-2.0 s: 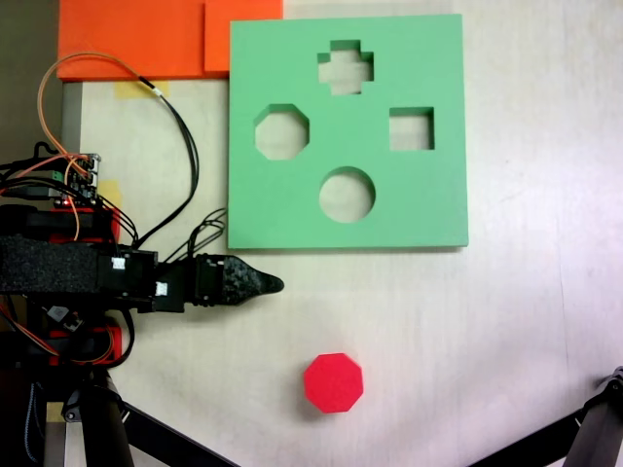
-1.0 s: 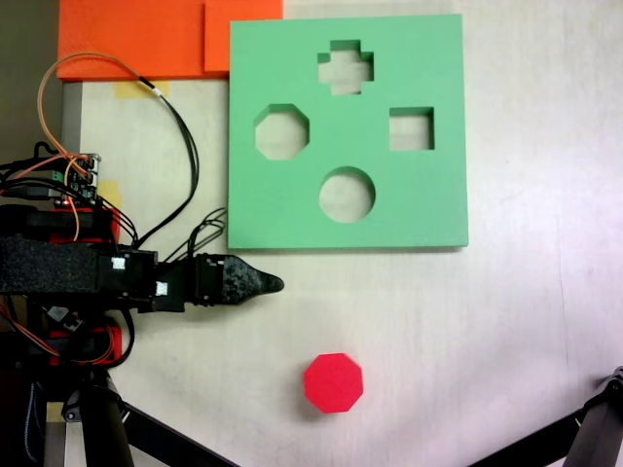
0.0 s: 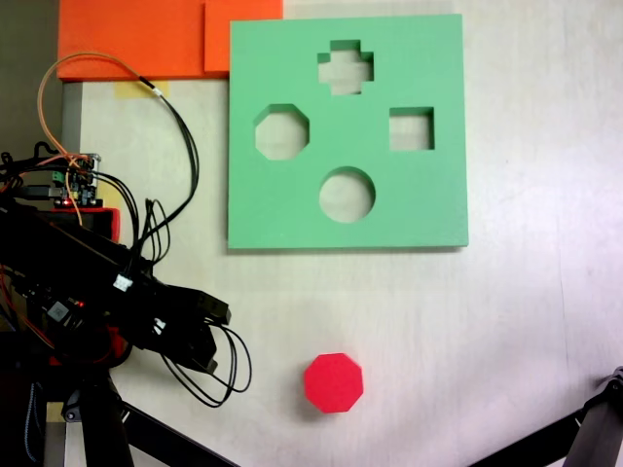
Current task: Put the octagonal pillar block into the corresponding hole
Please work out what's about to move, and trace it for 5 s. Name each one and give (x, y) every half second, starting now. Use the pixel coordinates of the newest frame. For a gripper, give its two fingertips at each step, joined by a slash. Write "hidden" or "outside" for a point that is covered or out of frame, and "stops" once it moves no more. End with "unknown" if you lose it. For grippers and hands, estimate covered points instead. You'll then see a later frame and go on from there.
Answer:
red octagonal pillar block: (333, 382) (333, 382) (333, 382) (333, 382) (333, 382) (333, 382) (339, 381) (317, 367) (303, 286) (289, 170) (277, 118)
gripper: (216, 348)/(195, 311) (243, 340)/(216, 302) (293, 379)/(226, 299) (334, 387)/(267, 313) (347, 405)/(285, 331) (350, 406)/(291, 336) (337, 386)/(292, 334) (313, 370)/(271, 320) (303, 314)/(252, 266) (313, 168)/(248, 156) (301, 133)/(235, 128)

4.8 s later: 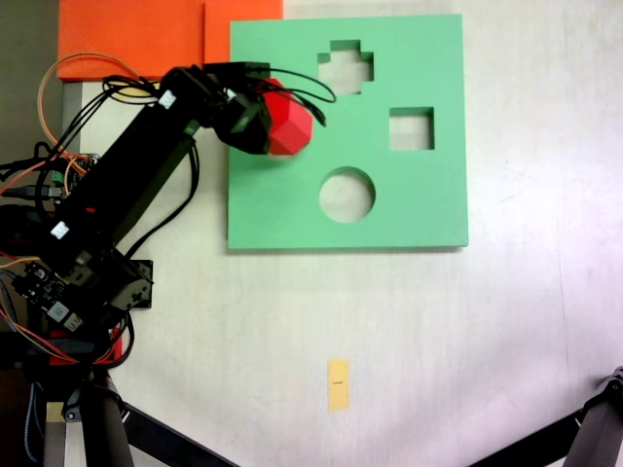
gripper: (301, 134)/(235, 129) (299, 129)/(234, 128) (294, 125)/(229, 125) (295, 128)/(230, 127) (297, 131)/(233, 129) (302, 137)/(239, 134) (331, 141)/(237, 134) (330, 111)/(223, 122) (350, 221)/(286, 221) (307, 272)/(281, 274) (285, 283)/(246, 283)

